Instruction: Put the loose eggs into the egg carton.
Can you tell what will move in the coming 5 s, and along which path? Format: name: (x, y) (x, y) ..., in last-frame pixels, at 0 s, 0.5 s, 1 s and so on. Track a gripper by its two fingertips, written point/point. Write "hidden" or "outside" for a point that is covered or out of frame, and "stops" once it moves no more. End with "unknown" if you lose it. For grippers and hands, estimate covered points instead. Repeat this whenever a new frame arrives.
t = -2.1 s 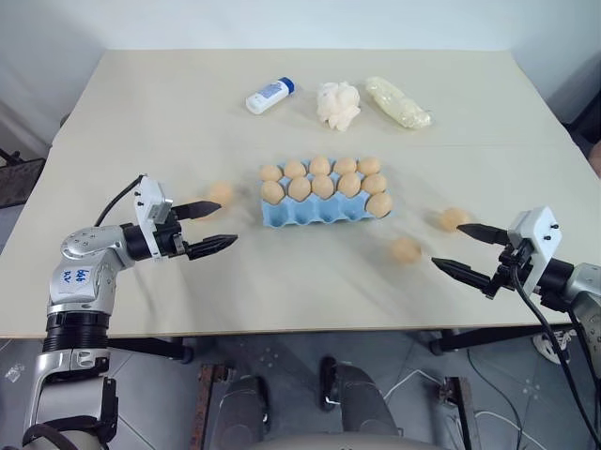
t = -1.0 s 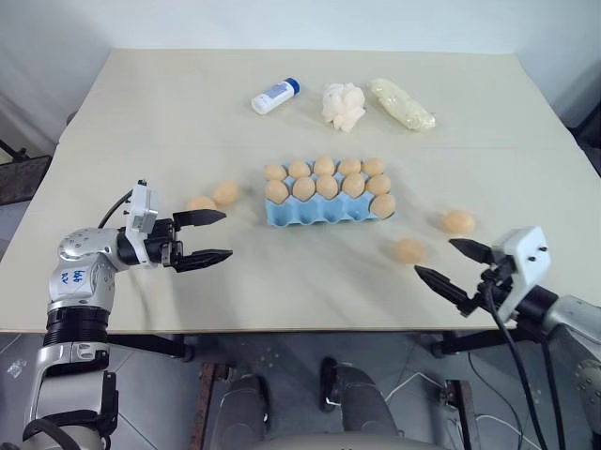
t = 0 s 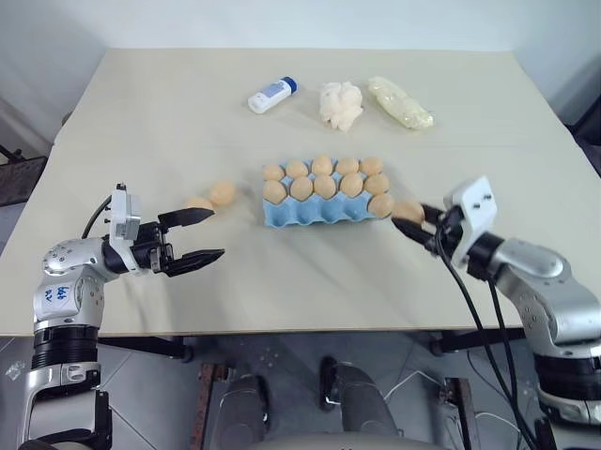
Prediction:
brown egg: (408, 213) (362, 196) (356, 202) (360, 205) (357, 204) (355, 204) (352, 204) stops
brown egg: (456, 221) (455, 220) (455, 221) (458, 222) (456, 220) (456, 219) (409, 202) (341, 187) (323, 207) stops
left gripper: (214, 212)/(224, 251) (211, 206)/(223, 245) (210, 203)/(223, 242) (208, 200)/(222, 239) (206, 200)/(219, 238) (200, 201)/(215, 240) (195, 202)/(212, 239) (190, 200)/(210, 235) (183, 199)/(205, 233) (157, 196)/(186, 225) (107, 213)/(148, 230)
right gripper: (416, 204)/(392, 219) (371, 184)/(347, 202) (383, 185)/(356, 210) (442, 203)/(408, 230) (494, 228)/(458, 250) (469, 211)/(440, 223) (415, 191)/(393, 202) (347, 172)/(325, 188) (335, 179)/(312, 203) (376, 178)/(353, 211) (423, 210)/(408, 246)

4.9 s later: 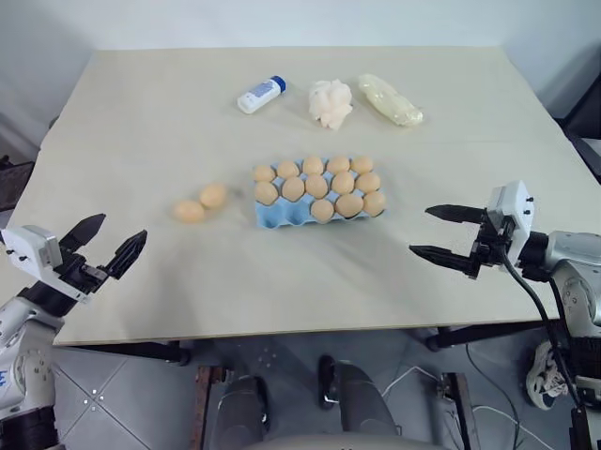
brown egg: (189, 212) (192, 211) (190, 212) (187, 212) (184, 212) (210, 199) (276, 185) (308, 191) (295, 206) (297, 207) (301, 207)
left gripper: (105, 215)/(146, 231) (115, 208)/(155, 226) (137, 201)/(172, 218) (157, 201)/(184, 216) (178, 201)/(196, 213) (214, 187)/(228, 201) (284, 172)/(294, 188) (316, 180)/(325, 196) (309, 174)/(325, 204) (231, 158)/(256, 187) (177, 183)/(209, 201)
right gripper: (424, 211)/(408, 247) (418, 208)/(405, 246) (414, 207)/(402, 247) (410, 210)/(397, 249) (407, 213)/(393, 252) (395, 213)/(380, 252) (380, 211)/(363, 250) (377, 207)/(355, 247) (383, 207)/(360, 247) (402, 209)/(385, 249) (405, 202)/(391, 242)

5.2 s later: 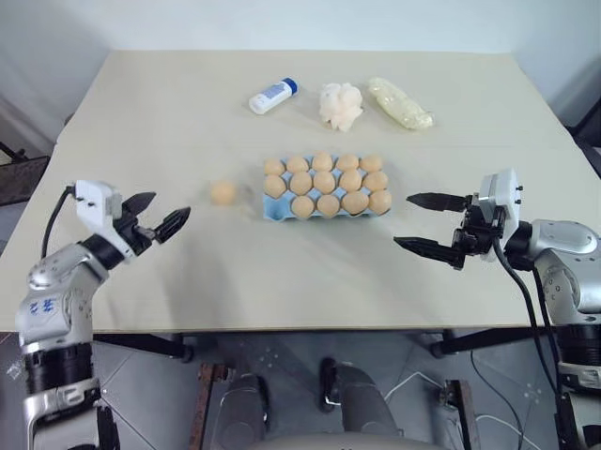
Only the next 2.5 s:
brown egg: (223, 193) (220, 194) (231, 184) (248, 177) (269, 193) (272, 207)
left gripper: (156, 193)/(191, 207) (204, 169)/(233, 186) (227, 169)/(250, 184) (248, 168)/(265, 182) (267, 177)/(284, 196) (262, 167)/(282, 193)
right gripper: (407, 199)/(393, 239) (410, 207)/(393, 246) (415, 209)/(396, 247) (418, 212)/(399, 249) (420, 218)/(400, 254) (424, 209)/(403, 246)

